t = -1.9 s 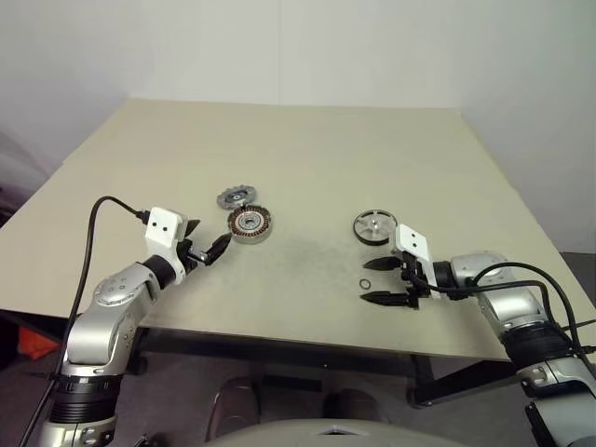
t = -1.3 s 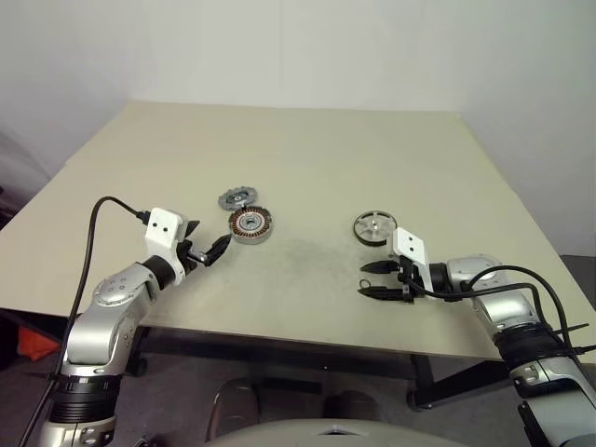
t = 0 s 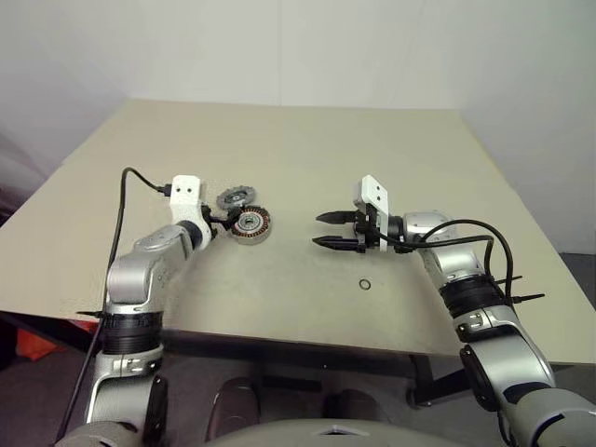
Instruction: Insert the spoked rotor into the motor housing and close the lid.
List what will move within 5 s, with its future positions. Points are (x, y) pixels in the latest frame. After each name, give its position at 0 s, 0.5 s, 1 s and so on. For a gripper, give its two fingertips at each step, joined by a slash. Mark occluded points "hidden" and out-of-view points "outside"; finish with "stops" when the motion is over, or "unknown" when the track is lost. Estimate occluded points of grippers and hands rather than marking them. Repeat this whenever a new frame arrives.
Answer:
motor housing with copper coils: (250, 224) (250, 224) (253, 224) (252, 223) (254, 223) (258, 221) stops
grey notched lid: (237, 197) (237, 197) (240, 196) (239, 195) (241, 194) (246, 192) hidden hidden (250, 192) stops
spoked metal rotor: (375, 228) (376, 228) (379, 228) (379, 228) (382, 229) (386, 230) stops
left gripper: (207, 198)/(242, 207) (223, 192)/(251, 202) (205, 197)/(232, 203) (193, 147)/(229, 149) (213, 115)/(224, 153) (247, 153)/(229, 187) (264, 190)/(233, 218) (271, 204)/(238, 232) (271, 214)/(238, 242) (270, 219)/(238, 247) (272, 219)/(240, 247)
right gripper: (316, 218)/(312, 239) (316, 219)/(312, 241) (314, 219)/(310, 241) (312, 218)/(309, 240) (310, 216)/(306, 237) (312, 211)/(308, 233) (313, 208)/(308, 231) (311, 207)/(306, 229) (310, 205)/(305, 228) stops

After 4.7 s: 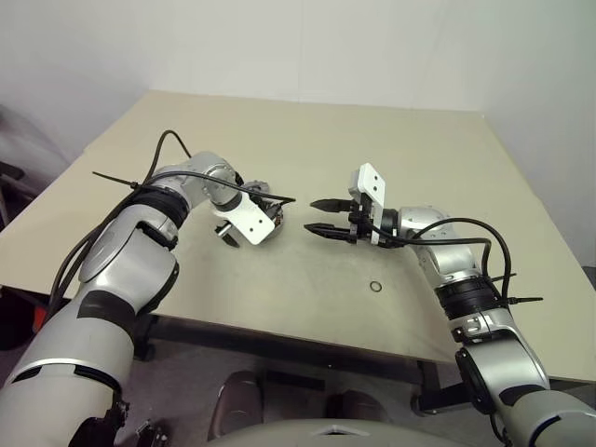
motor housing with copper coils: (262, 221) (262, 221) (263, 221) (261, 221) (260, 221) (260, 221) (260, 221) (261, 222) (266, 221) (278, 220) (288, 222)
grey notched lid: (251, 192) (252, 192) (252, 192) (251, 192) (250, 192) (249, 192) (251, 192) (254, 193) (260, 193) (273, 194) (281, 195)
small dark ring washer: (375, 286) (375, 286) (375, 286) (375, 286) (373, 286) (373, 286) (374, 286) (375, 287) (379, 288) (385, 291) (387, 292)
spoked metal rotor: (387, 230) (387, 230) (387, 230) (387, 230) (386, 229) (386, 229) (387, 229) (388, 230) (392, 232) (400, 234) (402, 236)
left gripper: (271, 219)/(239, 247) (273, 219)/(241, 248) (279, 214)/(250, 241) (277, 213)/(247, 241) (274, 214)/(242, 242) (271, 215)/(239, 243) (266, 216)/(235, 244) (269, 214)/(241, 241) (278, 213)/(252, 238) (291, 214)/(264, 239) (301, 215)/(275, 241)
right gripper: (309, 204)/(304, 226) (308, 202)/(303, 224) (308, 203)/(303, 224) (311, 199)/(304, 220) (311, 197)/(305, 219) (312, 197)/(305, 219) (312, 197)/(305, 218) (312, 197)/(305, 218) (312, 195)/(305, 216) (314, 193)/(307, 215) (319, 193)/(311, 213)

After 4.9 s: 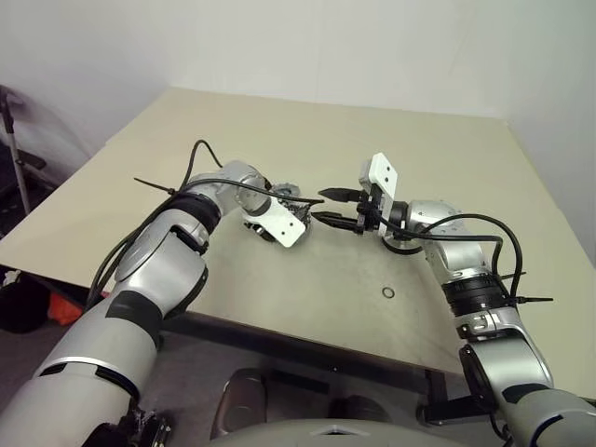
motor housing with copper coils: (288, 222) (299, 228) (314, 236) (322, 242) (314, 244) (309, 244) (308, 245) (304, 248) stops
grey notched lid: (281, 195) (293, 198) (308, 203) (320, 207) (315, 209) (311, 209) (310, 210) (304, 212) stops
small dark ring washer: (388, 292) (387, 292) (386, 291) (384, 290) (377, 287) (374, 285) (372, 285) (368, 287) stops
spoked metal rotor: (403, 236) (402, 235) (402, 234) (399, 232) (390, 229) (386, 227) (384, 229) (380, 229) stops
left gripper: (301, 215)/(274, 241) (312, 220)/(284, 247) (325, 226)/(296, 254) (330, 227)/(299, 261) (305, 226)/(292, 264) (283, 211)/(282, 248) (234, 221)/(255, 245) (236, 207)/(260, 227) (233, 207)/(258, 227) (231, 207)/(256, 227) (229, 206)/(254, 226)
right gripper: (318, 193)/(310, 213) (334, 178)/(324, 197) (353, 159)/(340, 177) (363, 149)/(348, 165) (358, 153)/(343, 169) (347, 159)/(334, 177) (369, 241)/(365, 264) (362, 254)/(355, 273) (361, 262)/(355, 282) (361, 269)/(355, 291) (360, 274)/(356, 287)

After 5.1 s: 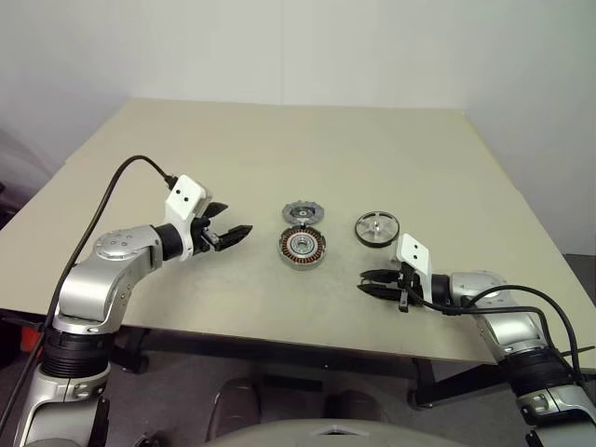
small dark ring washer: (366, 283) (365, 282) hidden hidden hidden (371, 276) (371, 276) (371, 276) (371, 276) (371, 267) (362, 257)
right gripper: (359, 275)/(357, 286) (356, 274)/(353, 286) (354, 269)/(351, 281) (358, 267)/(354, 280) (366, 268)/(361, 280) (373, 268)/(368, 281) (365, 257)/(355, 279) (361, 261)/(351, 284) (363, 261)/(353, 284) (364, 262)/(361, 270) (355, 251)/(352, 260)

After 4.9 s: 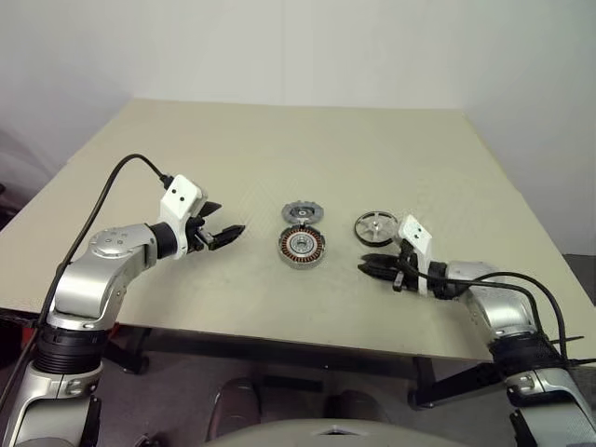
small dark ring washer: (368, 264) (339, 230) (317, 236) (303, 238) stops
right gripper: (360, 258)/(358, 266) (332, 224)/(328, 233) (311, 230)/(307, 239) (297, 231)/(293, 240) (294, 233)/(290, 243) (293, 231)/(290, 242) (292, 228)/(290, 240) (298, 222)/(283, 252) (291, 210)/(279, 240) (296, 213)/(284, 240) (292, 210)/(287, 228)

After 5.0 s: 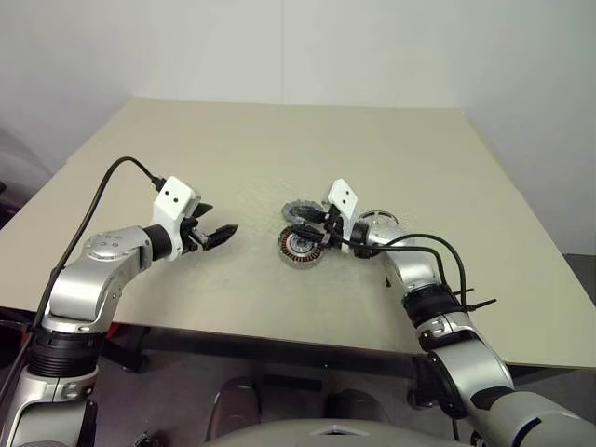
spoked metal rotor: (376, 228) (376, 228) (376, 228) (376, 228) (376, 228) (373, 227) (377, 227) (376, 226) (377, 224) (377, 222) (339, 202)
left gripper: (213, 207)/(238, 225) (213, 208)/(238, 226) (212, 209)/(237, 228) (212, 210)/(237, 228) (211, 208)/(237, 227) (204, 205)/(231, 223) (201, 205)/(228, 222) (201, 207)/(228, 223) stops
right gripper: (292, 210)/(287, 228) (292, 225)/(289, 230) (292, 227)/(291, 232) (290, 225)/(289, 230) (301, 219)/(300, 224) (392, 191)/(390, 196) (412, 196)/(410, 200) (399, 208)/(399, 212) (382, 222)/(385, 227) (372, 229)/(376, 236) (336, 210)/(341, 219)

